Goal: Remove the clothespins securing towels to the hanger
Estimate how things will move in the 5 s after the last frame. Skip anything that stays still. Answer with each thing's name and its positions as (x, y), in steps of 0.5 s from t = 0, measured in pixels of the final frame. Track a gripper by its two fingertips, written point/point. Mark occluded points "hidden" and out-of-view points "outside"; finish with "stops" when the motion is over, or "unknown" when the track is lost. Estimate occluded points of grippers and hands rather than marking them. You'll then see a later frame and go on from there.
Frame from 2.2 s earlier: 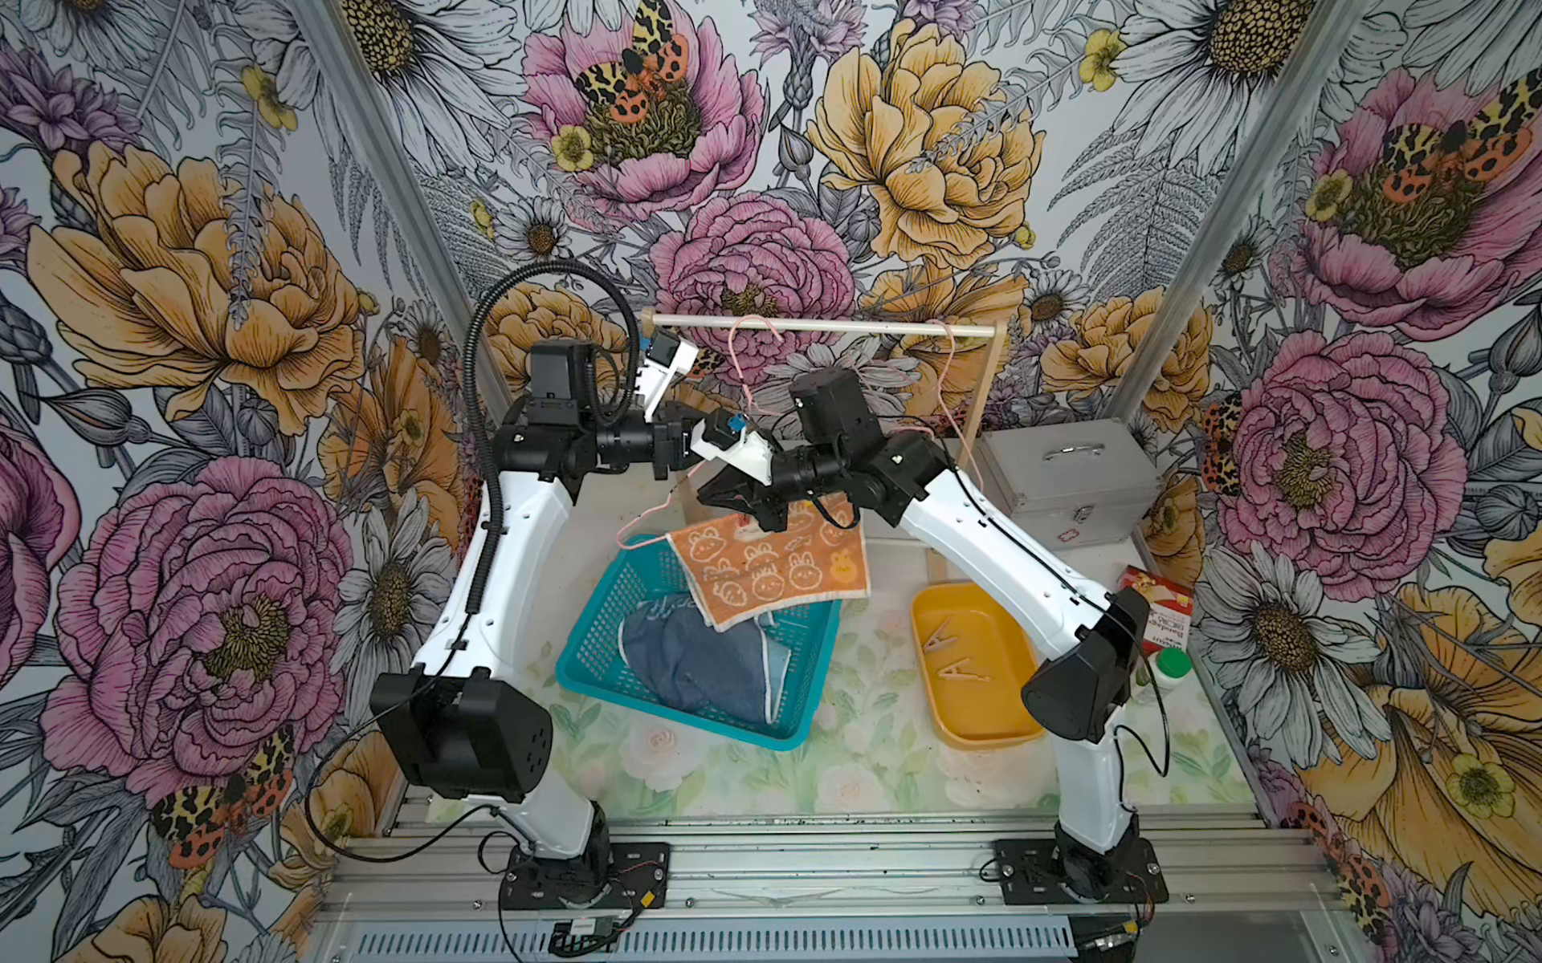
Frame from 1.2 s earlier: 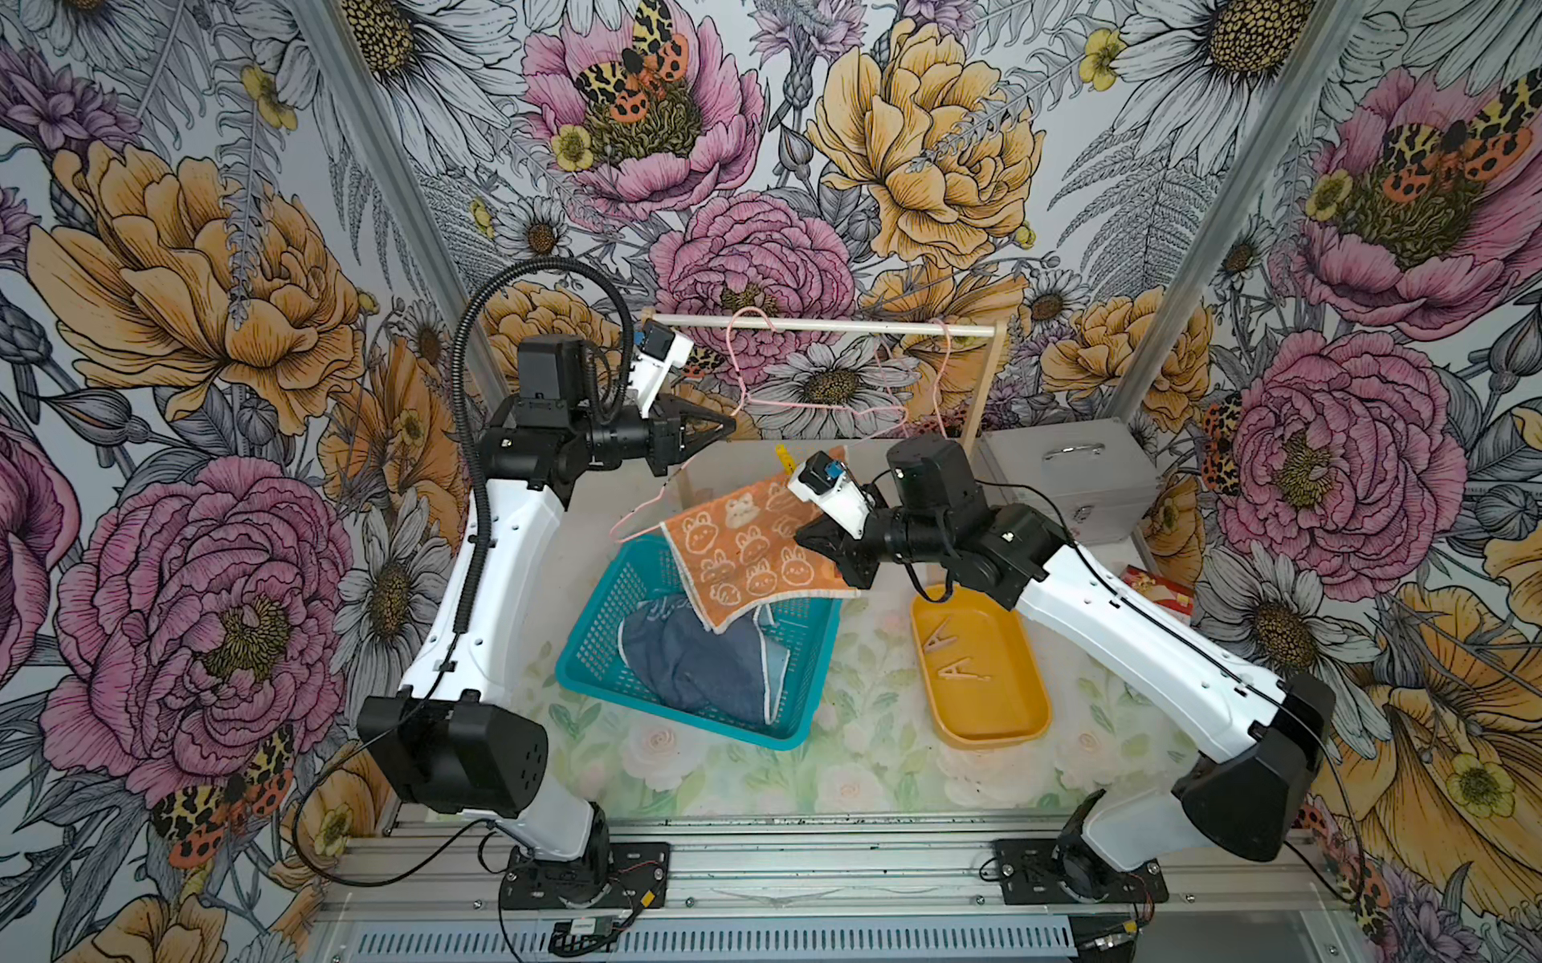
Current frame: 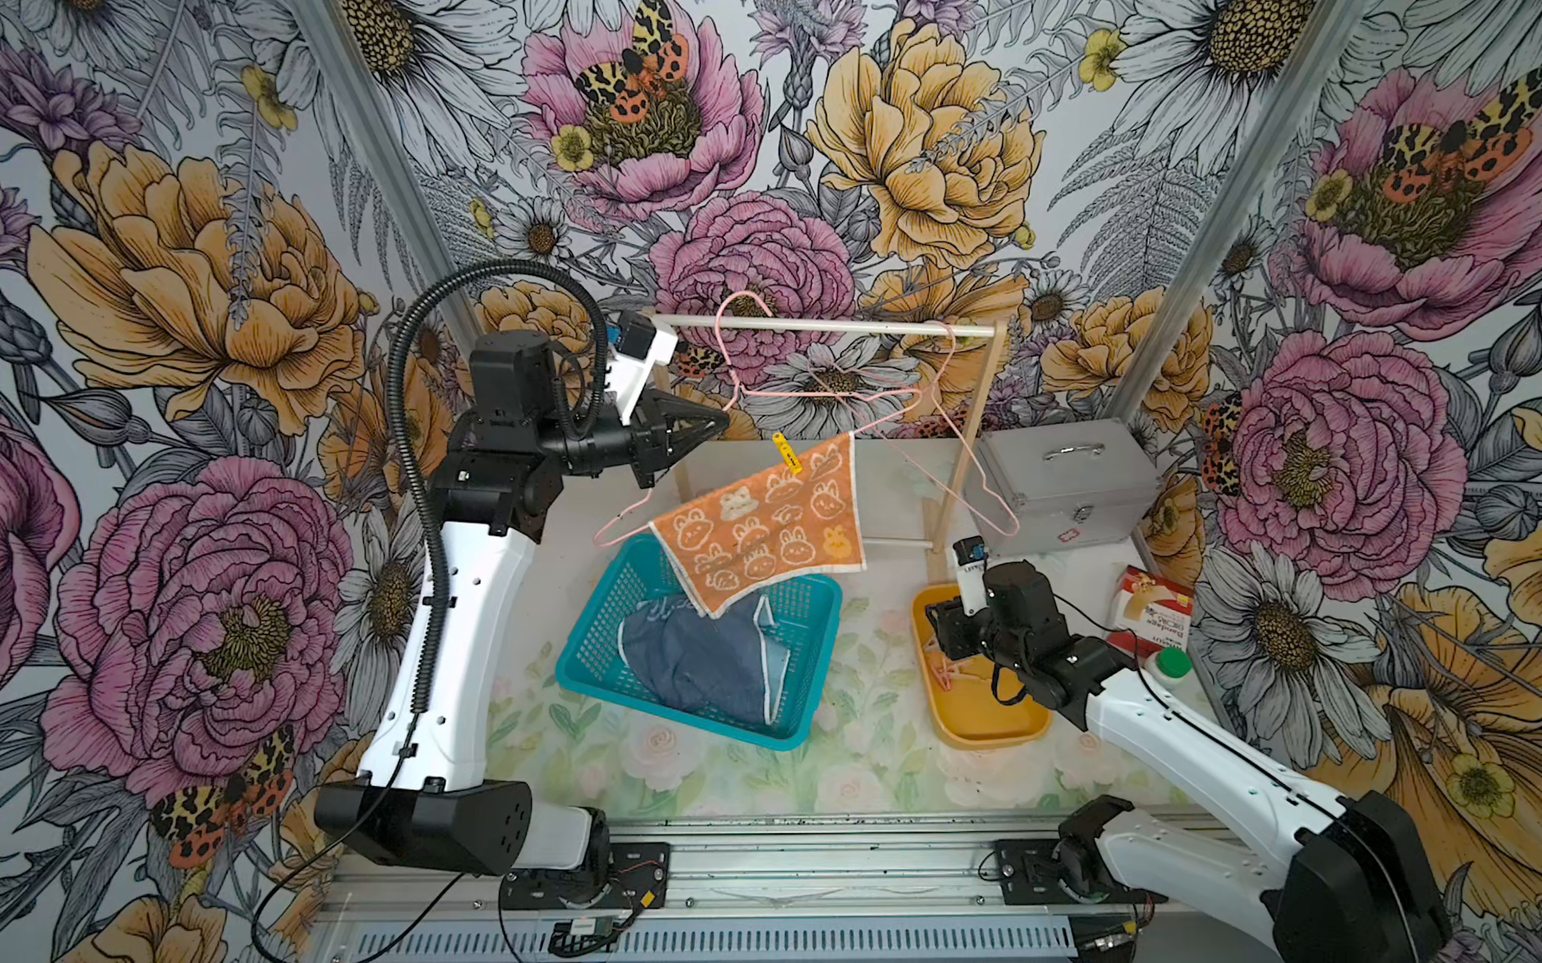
pink wire hanger: (754, 433) (755, 446) (756, 459) (761, 467) (768, 475) (771, 481) (767, 479) (759, 469) (745, 465) (742, 457) (741, 453)
orange patterned towel: (761, 530) (758, 541) (755, 552) (757, 559) (757, 567) (753, 575) (746, 572) (740, 569) (728, 570) stops
yellow clothespin: (788, 453) (786, 468) (784, 483) (787, 492) (792, 497) (788, 497) (780, 490) (773, 485) stops
robot's left gripper: (726, 418)/(727, 419) (727, 424)/(728, 425) (729, 443)/(730, 444) (735, 454)/(736, 455) (749, 464)/(750, 465) (749, 472)/(750, 473) (744, 468)/(745, 469) (720, 448)/(720, 449) (710, 448)/(711, 449) (706, 438)/(707, 439) (702, 429)/(703, 430)
robot's right gripper: (926, 610)/(953, 603) (893, 611)/(915, 599) (846, 562)/(864, 541) (823, 496)/(837, 470) (806, 516)/(816, 485) (791, 517)/(805, 471) (767, 529)/(783, 484) (761, 514)/(785, 472) (730, 496)/(752, 453) (725, 509)/(744, 468) (725, 534)/(743, 494)

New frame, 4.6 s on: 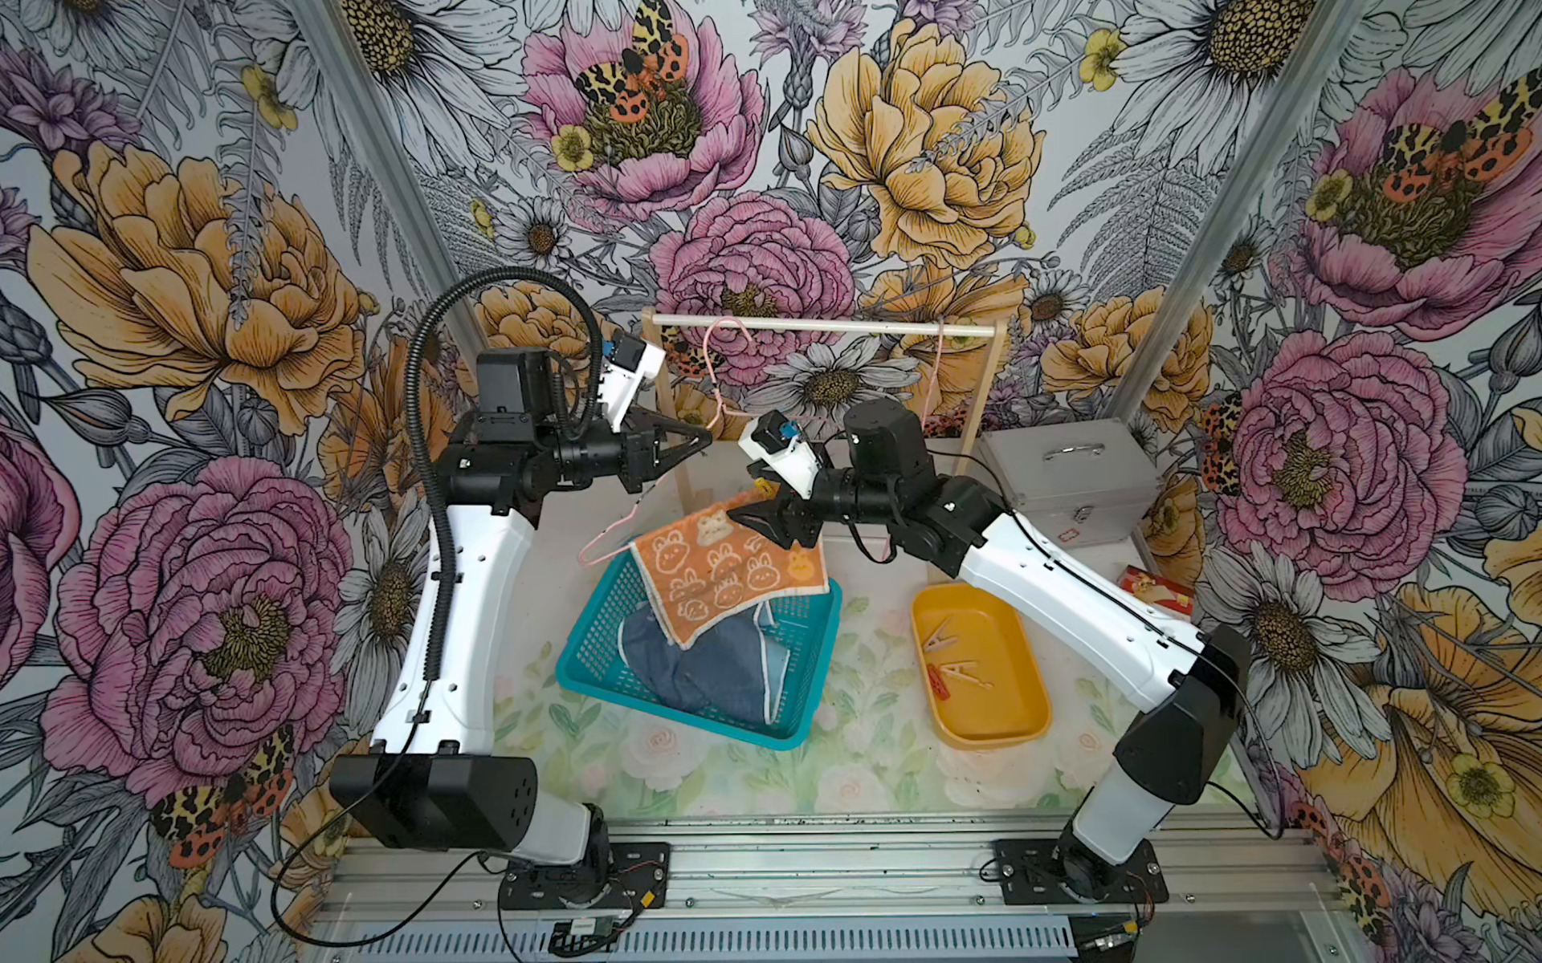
robot's right gripper: (729, 514)/(748, 473) (727, 536)/(744, 497) (748, 513)/(767, 470) (747, 499)/(763, 454) (737, 498)/(754, 454) (741, 491)/(765, 453) (749, 475)/(778, 440) (745, 473)/(766, 437) (738, 489)/(751, 457) (749, 499)/(758, 476) (746, 501)/(761, 464)

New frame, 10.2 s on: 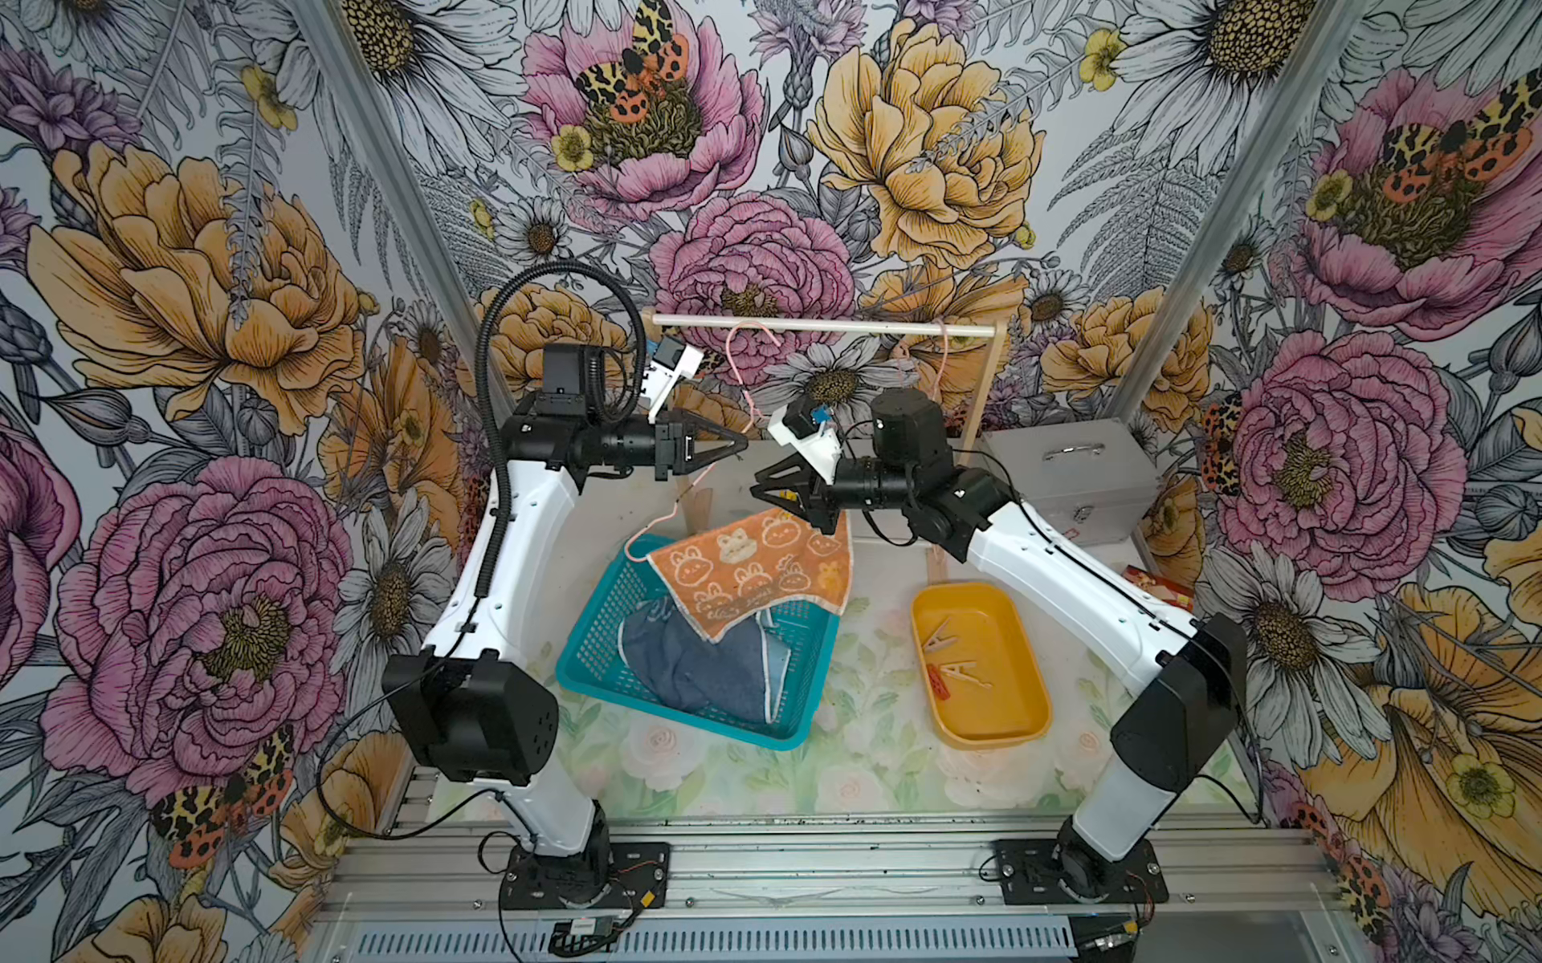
pink wire hanger: (771, 457) (771, 456) (771, 457) (771, 457) (751, 444) (745, 441) (744, 441) (745, 446) (748, 463) stops
yellow clothespin: (781, 494) (777, 475) (774, 463) (812, 482) hidden hidden hidden (976, 703) stops
robot's right gripper: (754, 488)/(759, 477) (744, 475)/(750, 466) (742, 456)/(749, 449) (776, 463)/(783, 455) (849, 587)/(858, 582) (944, 619)/(956, 619) (934, 630)/(978, 628) (884, 609)/(919, 587) (855, 545)/(884, 527) (834, 529)/(856, 512) (825, 525)/(839, 513)

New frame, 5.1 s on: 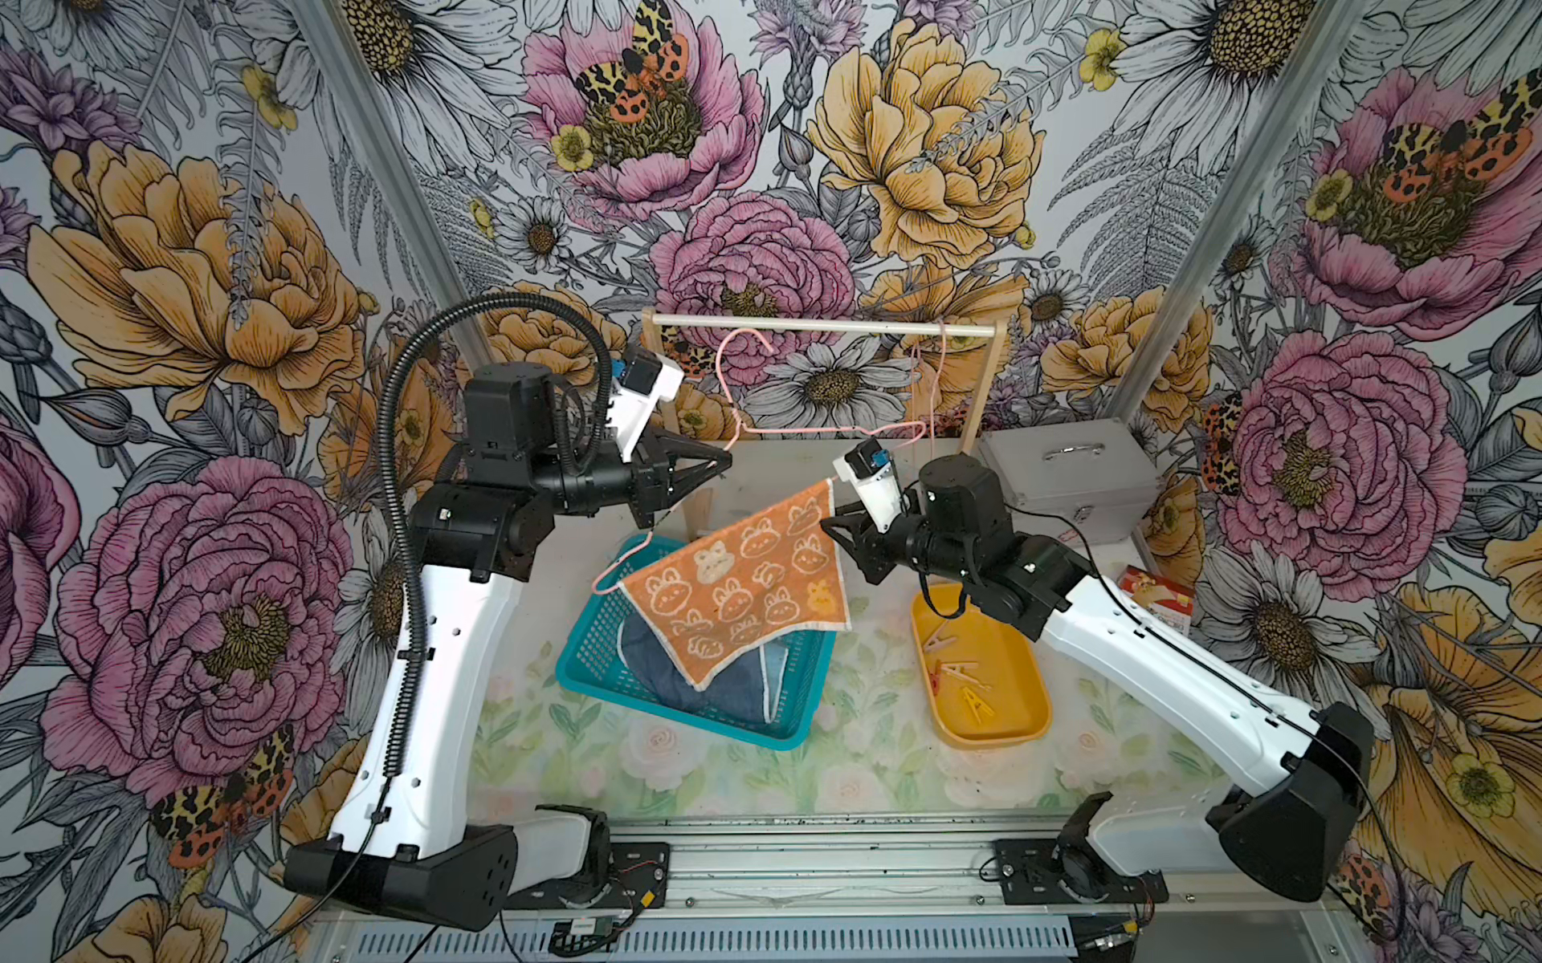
pink wire hanger: (749, 474) (747, 467) (747, 467) (744, 472) (723, 494) (703, 489) (663, 465) (679, 452) (695, 439) (704, 433) (708, 433)
orange patterned towel: (742, 580) (740, 573) (766, 544) (771, 525) (834, 501) (737, 614) (737, 631) stops
robot's left gripper: (728, 458)/(729, 459) (720, 450)/(721, 450) (716, 447)/(717, 448) (715, 450)/(716, 450) (705, 464)/(706, 464) (684, 453)/(686, 453) (678, 419)/(679, 420) (698, 382)/(699, 382) (703, 391)/(729, 397) (637, 430)/(705, 442) (529, 560)/(597, 536)
robot's right gripper: (823, 524)/(833, 515) (827, 518)/(828, 517) (837, 474)/(838, 473) (842, 452)/(843, 450) (833, 388)/(834, 387) (727, 519)/(728, 518) (778, 555)/(804, 521) (871, 527)/(906, 503) (884, 530)/(924, 504) (927, 532)/(984, 507) (1033, 562)/(1098, 572)

